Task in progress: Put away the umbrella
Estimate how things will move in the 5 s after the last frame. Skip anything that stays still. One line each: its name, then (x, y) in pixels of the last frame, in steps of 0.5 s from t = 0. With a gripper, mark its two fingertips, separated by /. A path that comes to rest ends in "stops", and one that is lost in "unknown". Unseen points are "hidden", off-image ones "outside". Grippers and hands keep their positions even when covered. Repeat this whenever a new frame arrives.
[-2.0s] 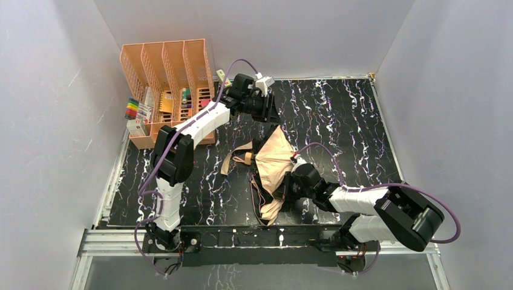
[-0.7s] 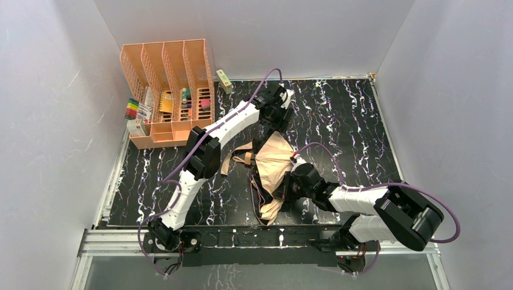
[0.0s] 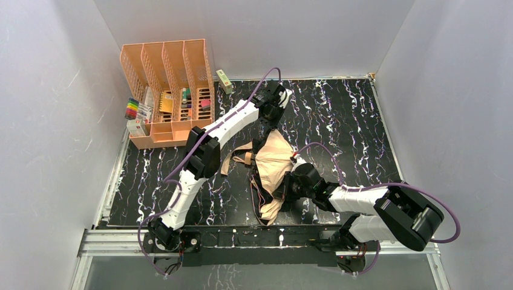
beige and black folding umbrella: (269, 171) (269, 168) (270, 172) (270, 178) (268, 181) (268, 182) (268, 182) (268, 182) (267, 182) (266, 180) (265, 178)
robot's left gripper: (275, 129)/(275, 130) (277, 121)/(278, 121) (271, 136)/(271, 137) (274, 181)/(274, 181) (270, 195)/(274, 197) (268, 197)/(277, 201) (274, 196)/(275, 196) (275, 193)/(275, 194) (277, 192)/(278, 192) (284, 206)/(285, 207) (272, 219)/(273, 219)
robot's right gripper: (273, 195)/(273, 195) (273, 194)/(273, 194) (273, 194)/(273, 194) (275, 193)/(275, 193) (287, 191)/(287, 191) (280, 181)/(280, 181) (280, 175)/(280, 175) (284, 194)/(284, 194) (272, 190)/(272, 190) (273, 194)/(273, 194) (275, 193)/(275, 193)

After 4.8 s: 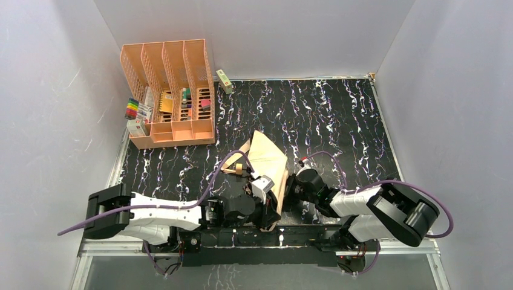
robot's left gripper: (280, 216)/(281, 216) (271, 219)/(272, 220) (271, 221)/(272, 222) (271, 222)/(272, 223) (270, 223)/(273, 224) (260, 189)/(275, 195) (242, 143)/(263, 140) (251, 140)/(269, 136) (260, 140)/(274, 136) (267, 132)/(272, 131) (268, 131)/(269, 131)
robot's right gripper: (272, 193)/(272, 193) (279, 191)/(279, 191) (278, 177)/(278, 177) (269, 189)/(269, 189) (271, 201)/(271, 201) (275, 197)/(275, 197) stops

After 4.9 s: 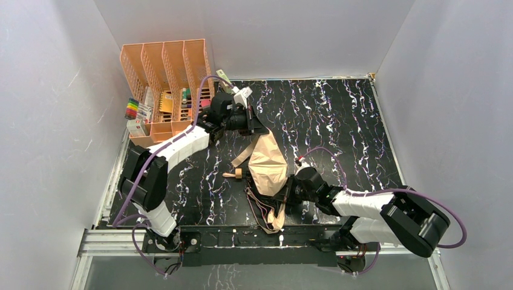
beige and black folding umbrella: (265, 176) (263, 181) (261, 186) (262, 191) stops
robot's left gripper: (269, 131)/(269, 131) (268, 141)/(268, 141) (267, 194)/(267, 194) (264, 211)/(265, 212) (266, 212)/(270, 214) (266, 212)/(271, 214) (266, 212)/(272, 215) (266, 212)/(272, 215) (261, 210)/(269, 214) (251, 189)/(265, 191) (243, 160)/(259, 159)
robot's right gripper: (275, 197)/(275, 197) (267, 190)/(267, 190) (268, 191)/(268, 191) (279, 189)/(279, 189) (276, 177)/(276, 177) (264, 181)/(264, 181) (259, 184)/(259, 184) (262, 188)/(262, 188) (266, 194)/(266, 194) stops

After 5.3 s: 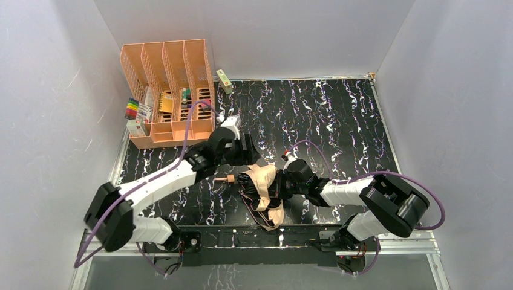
robot's left gripper: (245, 157)/(260, 156) (251, 171)/(264, 174) (256, 172)/(261, 173) (258, 165)/(261, 166) (265, 174)/(266, 174) (272, 212)/(273, 213) (279, 231)/(286, 238) (241, 173)/(263, 182) (243, 165)/(261, 179) (258, 168)/(269, 183) (258, 180)/(266, 194)

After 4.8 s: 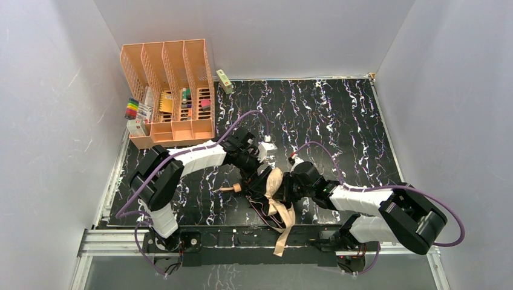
beige and black folding umbrella: (269, 198) (269, 199) (272, 203) (268, 203) (265, 201) (261, 198) (261, 198) stops
robot's left gripper: (258, 180)/(266, 194) (260, 184)/(265, 193) (262, 190)/(264, 193) (258, 185)/(260, 190) (256, 174)/(257, 180) (256, 173)/(257, 179) (256, 174)/(257, 179) (254, 168)/(257, 180) (240, 147)/(251, 168) (228, 146)/(240, 166) (240, 150)/(249, 168)
robot's right gripper: (274, 197)/(274, 197) (274, 198)/(274, 198) (282, 191)/(288, 191) (293, 170)/(303, 168) (275, 174)/(286, 164) (265, 172)/(271, 160) (267, 183)/(271, 174) (269, 181)/(271, 177) (269, 179)/(271, 173) (268, 181)/(268, 174) (271, 184)/(271, 176)

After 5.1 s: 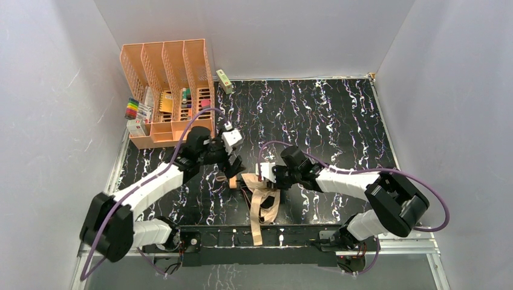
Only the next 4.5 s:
beige and black folding umbrella: (260, 195) (260, 195) (261, 195) (261, 193) (261, 189) (260, 185) (259, 183) stops
robot's left gripper: (236, 149)/(246, 168) (250, 163)/(257, 181) (255, 175)/(259, 191) (256, 183)/(257, 188) (254, 179)/(256, 184) (248, 172)/(251, 177) stops
robot's right gripper: (272, 184)/(272, 177) (271, 182)/(271, 174) (273, 182)/(272, 174) (273, 181)/(273, 173) (276, 169)/(283, 155) (265, 187)/(276, 180) (253, 200)/(267, 198) (251, 199)/(258, 198) (262, 202)/(262, 202) (281, 210)/(281, 210)

